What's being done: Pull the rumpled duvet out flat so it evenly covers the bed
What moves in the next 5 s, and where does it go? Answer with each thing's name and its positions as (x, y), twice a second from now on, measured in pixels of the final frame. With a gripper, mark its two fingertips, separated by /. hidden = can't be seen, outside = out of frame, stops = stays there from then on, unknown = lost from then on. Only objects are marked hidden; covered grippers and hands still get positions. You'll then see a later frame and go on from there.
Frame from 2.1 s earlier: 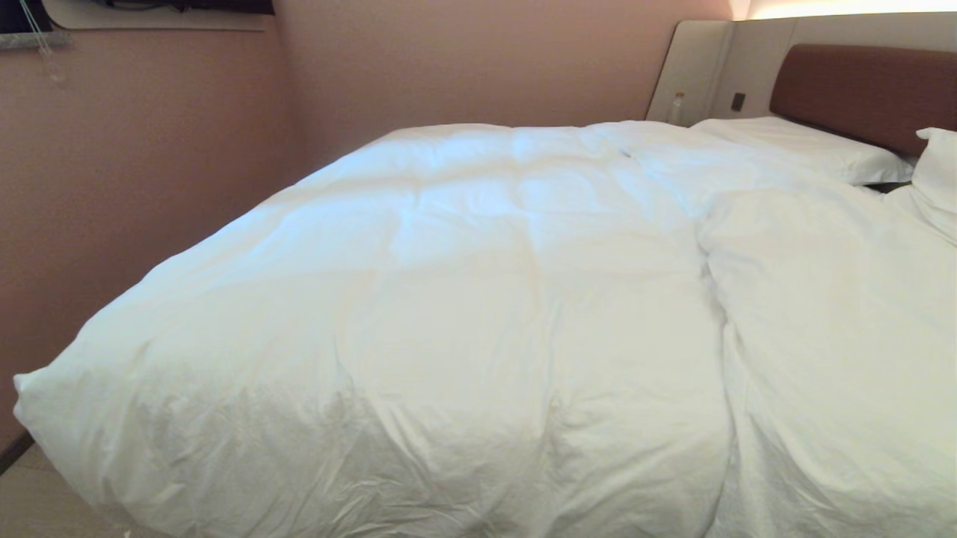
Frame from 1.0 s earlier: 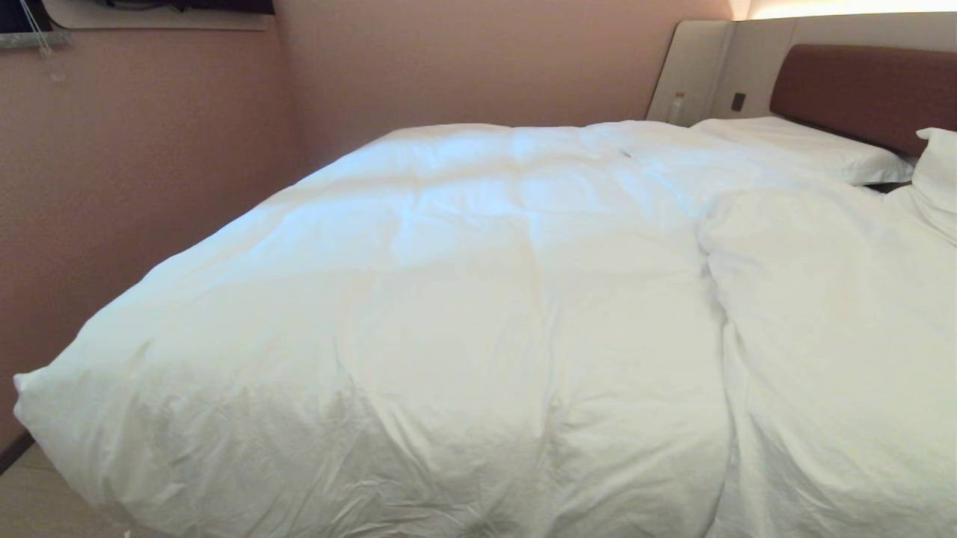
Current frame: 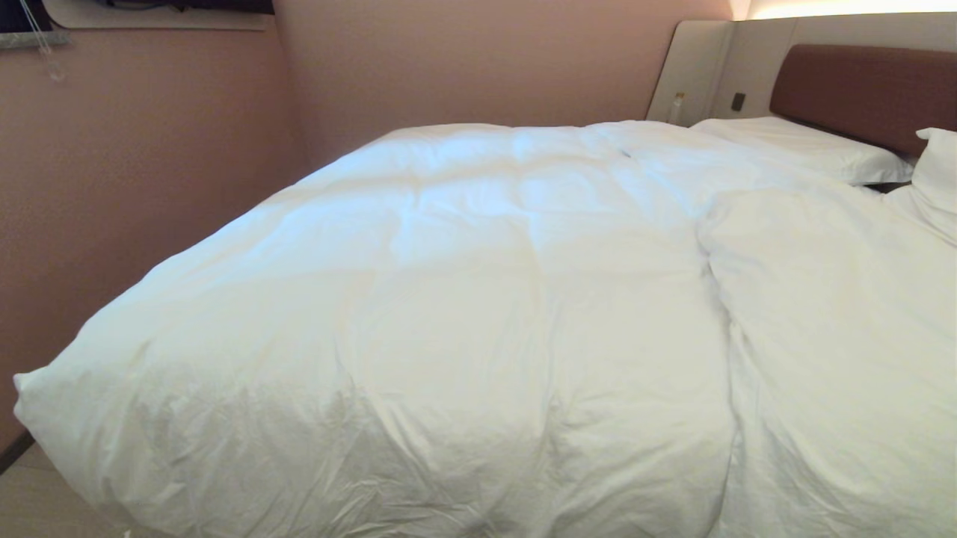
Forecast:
robot's right gripper: outside outside outside outside outside outside outside outside (929, 413)/(929, 413) (882, 413)/(882, 413) (808, 425)/(808, 425)

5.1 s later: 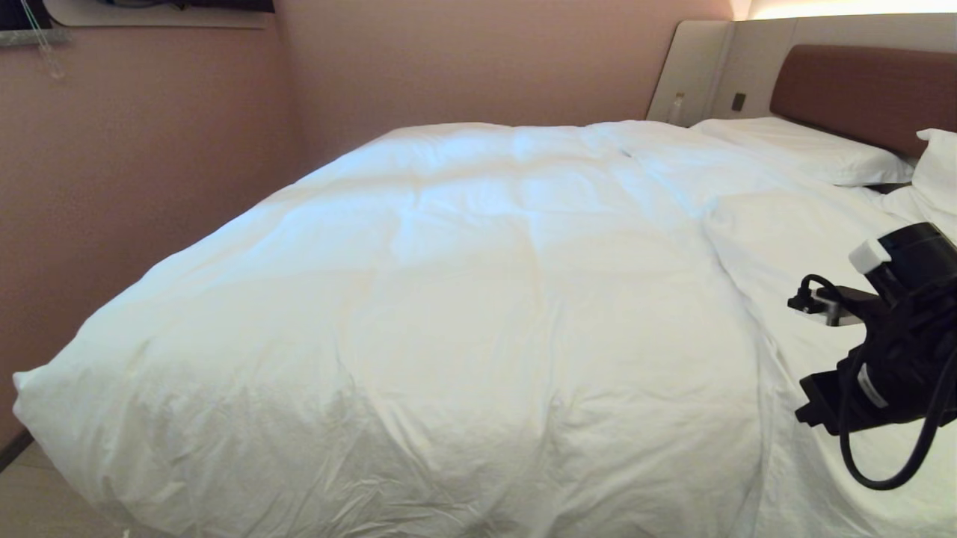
robot's right gripper: (802, 418)/(802, 418) (798, 417)/(852, 405) (802, 434)/(882, 405) (790, 432)/(876, 398) (743, 430)/(827, 406) (730, 430)/(810, 411) (753, 432)/(837, 410) (777, 435)/(863, 415) (772, 432)/(858, 414) (725, 418)/(806, 404) (744, 422)/(824, 409)

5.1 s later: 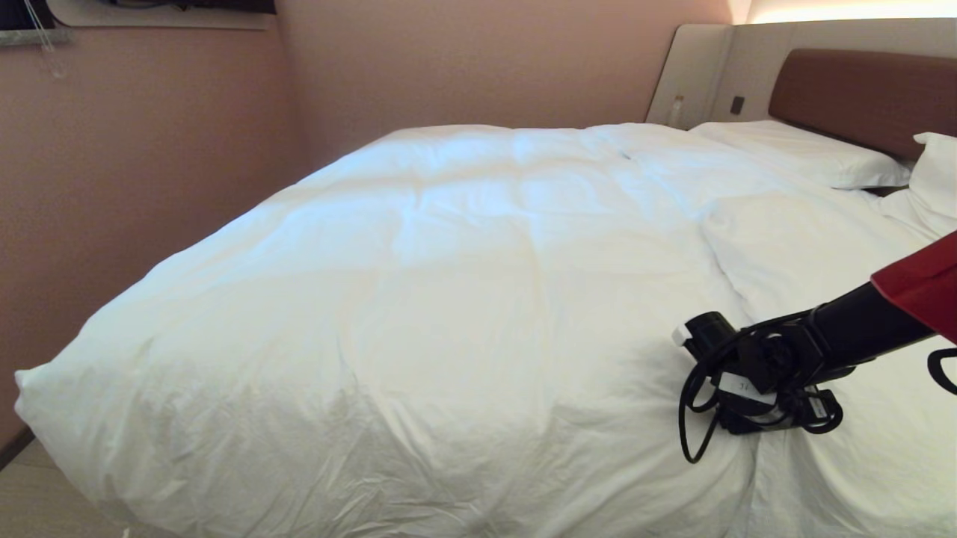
robot's right gripper: (748, 421)/(828, 409) (785, 418)/(870, 404) (813, 425)/(900, 409) (812, 432)/(897, 416) (831, 423)/(881, 414) (877, 400)/(880, 399) outside outside outside outside outside

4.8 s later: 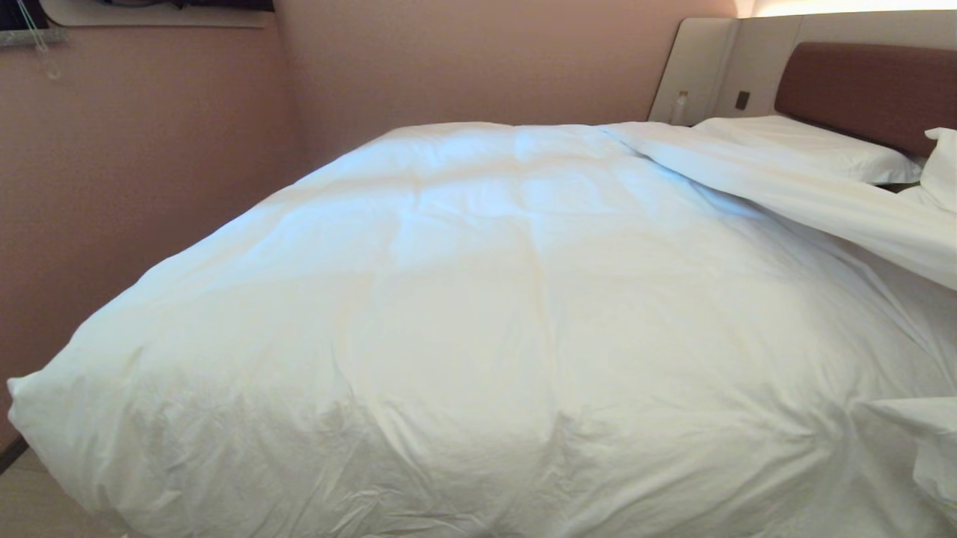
robot's right gripper: outside outside outside outside outside outside outside (947, 527)/(952, 521) (932, 523)/outside (873, 460)/(927, 402) (852, 418)/(901, 399)

